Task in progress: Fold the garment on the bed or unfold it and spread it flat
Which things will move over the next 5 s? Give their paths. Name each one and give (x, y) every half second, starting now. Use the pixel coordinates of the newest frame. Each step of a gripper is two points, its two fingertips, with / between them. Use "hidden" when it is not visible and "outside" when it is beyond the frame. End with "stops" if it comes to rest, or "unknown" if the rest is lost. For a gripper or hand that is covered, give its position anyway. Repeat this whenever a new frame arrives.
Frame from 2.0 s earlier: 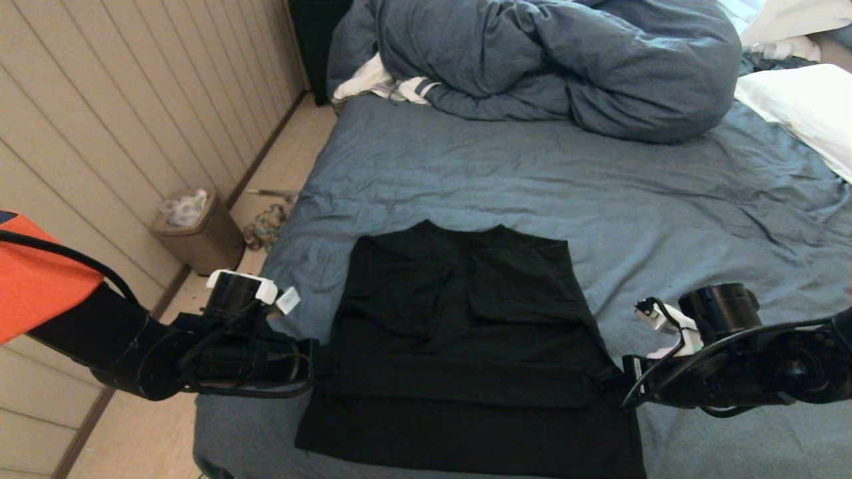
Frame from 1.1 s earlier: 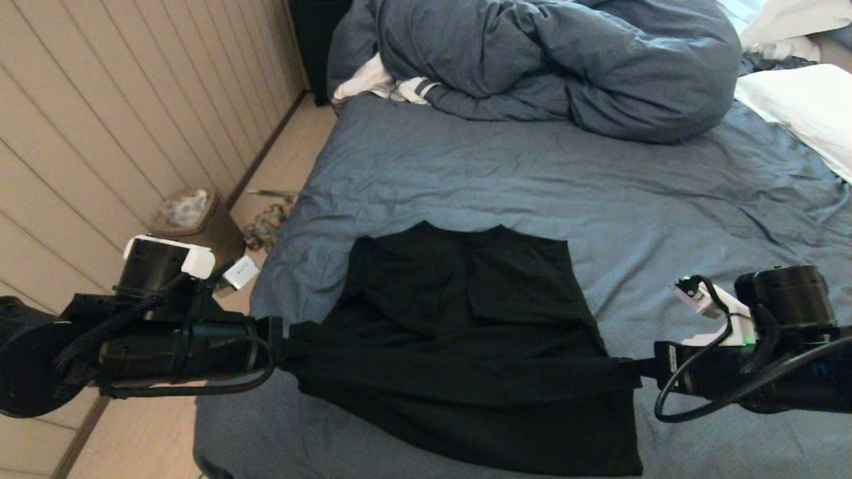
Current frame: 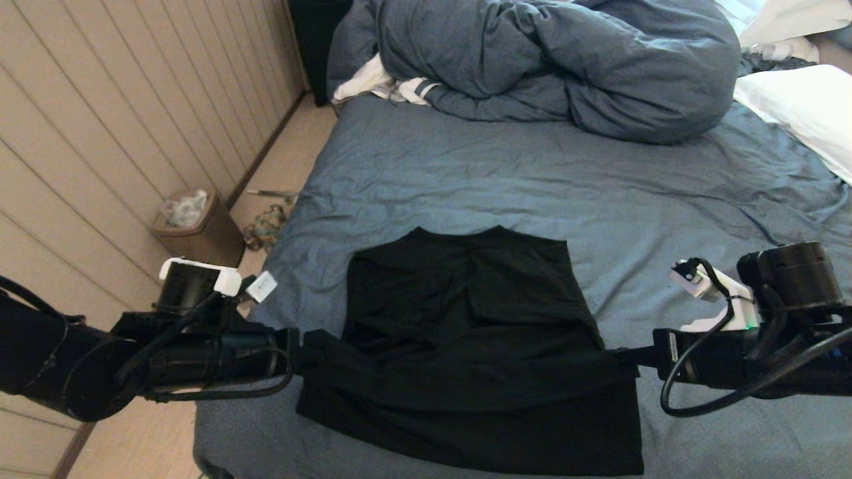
robot's left gripper: (320, 354)/(320, 354) (331, 339)/(332, 338) (332, 343)/(333, 343) (320, 346)/(339, 341) (310, 360)/(347, 351) (322, 361)/(366, 353) (315, 363)/(363, 354) (302, 358)/(350, 348) (310, 347)/(357, 336) (316, 353)/(363, 341) (328, 360)/(375, 350)

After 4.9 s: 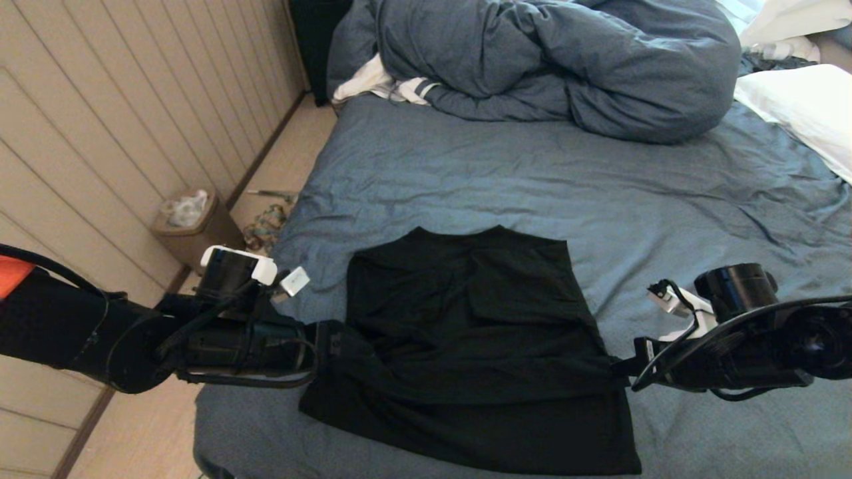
black T-shirt: (474, 358) (474, 358) (474, 358) (474, 358) (474, 358) (474, 358) (473, 358) (473, 358) (474, 365) (476, 381) (475, 382)
robot's left gripper: (326, 360)/(373, 349) (323, 356)/(368, 345) (310, 350)/(355, 340) (302, 345)/(350, 339) (304, 340)/(341, 335) (322, 343)/(323, 342) (314, 337)/(314, 337) (297, 334)/(298, 334) (267, 354)/(268, 353) (244, 403)/(245, 403) (226, 446)/(227, 446)
robot's right gripper: (609, 371)/(611, 371) (609, 373)/(610, 373) (609, 374)/(611, 374) (610, 373)/(611, 374) (610, 374)/(611, 374) (611, 372)/(612, 373) (613, 369)/(615, 370) (628, 355)/(630, 356) (679, 374)/(681, 374) (757, 455)/(759, 455) outside

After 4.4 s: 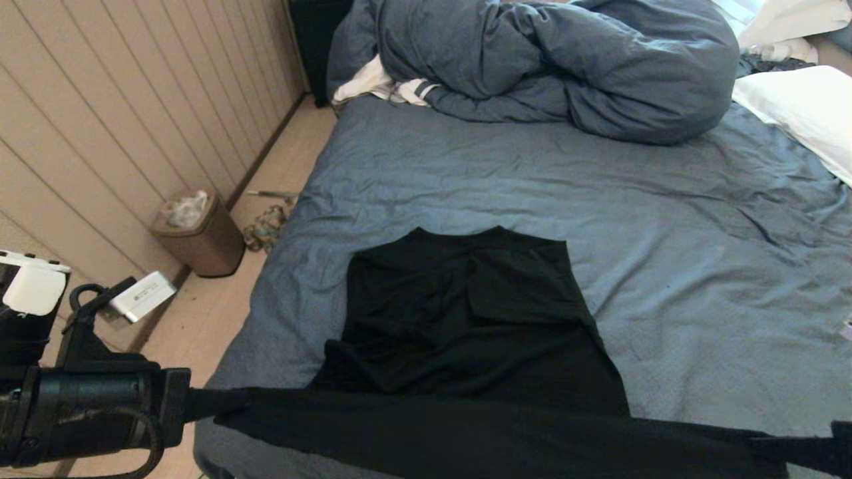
black T-shirt: (477, 381) (475, 381) (474, 382) (473, 382) (482, 361) (478, 331) (466, 307) stops
robot's left gripper: (246, 394)/(247, 394) (233, 436)/(234, 436) (210, 472)/(211, 472) outside (228, 401)/(229, 401) (274, 238)/(274, 238) (306, 198)/(306, 198) (326, 206)/(326, 205) (323, 203)/(323, 203) (317, 212)/(318, 211) (318, 221)/(322, 220)
robot's right gripper: (749, 444)/(751, 444) outside outside outside outside (718, 299)/(720, 300) (651, 241)/(653, 242) (613, 235)/(614, 235) (582, 236)/(583, 236) (568, 230)/(569, 230) (565, 232)/(567, 232)

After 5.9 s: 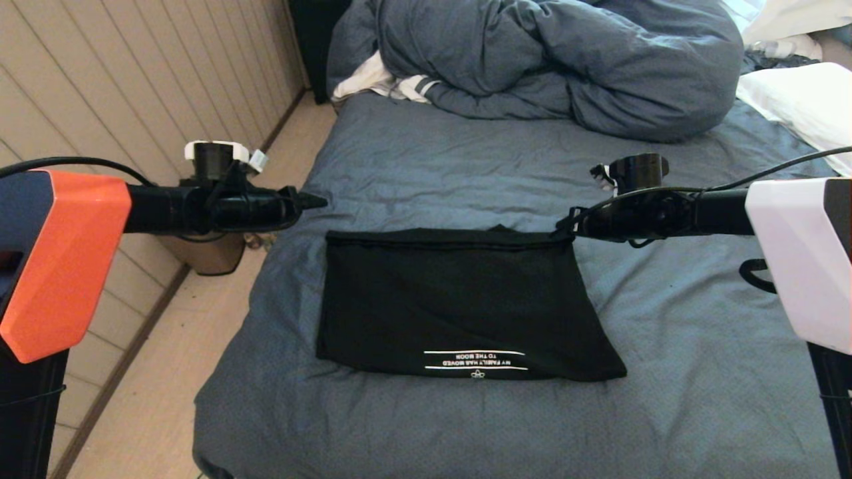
robot's left gripper: (295, 217)/(324, 202) (281, 225)/(311, 207) (292, 248)/(292, 248) (312, 266)/(312, 265) (328, 282)/(329, 281) (318, 305)/(343, 301) (312, 313)/(348, 312) (314, 325)/(353, 329) (318, 334)/(359, 340) (324, 341)/(353, 346) (343, 347)/(344, 348)
robot's right gripper: (554, 225)/(580, 229) (570, 237)/(598, 245) (597, 286)/(599, 286) (595, 298)/(597, 299) (586, 300)/(606, 306) (577, 298)/(615, 310) (574, 298)/(619, 313) (574, 302)/(621, 317) (574, 304)/(621, 319) (574, 304)/(622, 319) (573, 314)/(622, 330)

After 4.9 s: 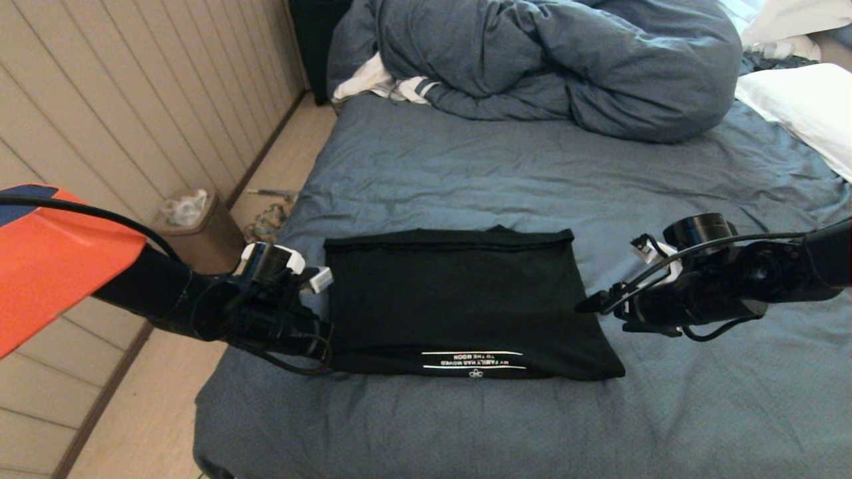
black T-shirt: (463, 306) (463, 306) (463, 307) (463, 308) (463, 319) (465, 344) (467, 356) stops
robot's left gripper: (342, 347)/(343, 348) (344, 347)/(345, 347) (344, 347)/(345, 348) (350, 357)/(351, 357) (341, 370)/(342, 370) (327, 406)/(328, 406) (323, 416)/(335, 421) (300, 397)/(334, 409) (267, 328)/(306, 329) (337, 282)/(338, 282) (366, 299)/(367, 299)
robot's right gripper: (573, 312)/(621, 327) (572, 336)/(621, 352) (569, 351)/(602, 360) (583, 361)/(585, 362) (598, 373)/(599, 374) (618, 399)/(620, 399) (615, 408)/(626, 410) (613, 388)/(651, 398) (624, 323)/(662, 334) (590, 282)/(592, 282) (512, 278)/(513, 278)

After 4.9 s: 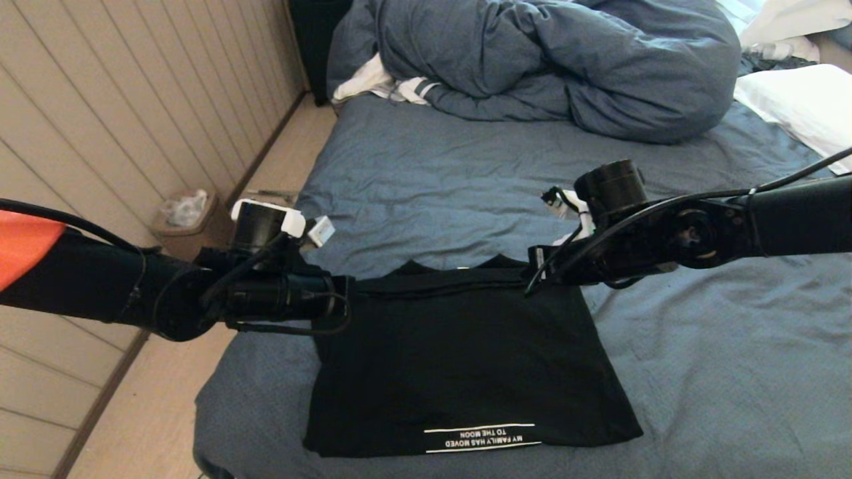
robot's left gripper: (365, 298)/(366, 298) (369, 310)/(370, 310) (376, 301)/(377, 301) (369, 285)/(370, 285) (365, 259)/(366, 259) (353, 238)/(354, 238) (336, 265)/(337, 265) (329, 265)/(330, 265) (330, 272)/(330, 271) (331, 274)/(332, 274) (324, 260)/(325, 260)
robot's right gripper: (520, 277)/(521, 277) (497, 278)/(499, 278) (499, 281)/(500, 281) (499, 283)/(501, 283) (494, 283)/(496, 283) (489, 286)/(490, 286) (484, 290)/(486, 290) (487, 289)/(488, 289) (481, 261)/(483, 261) (488, 249)/(489, 249) (516, 222)/(518, 222)

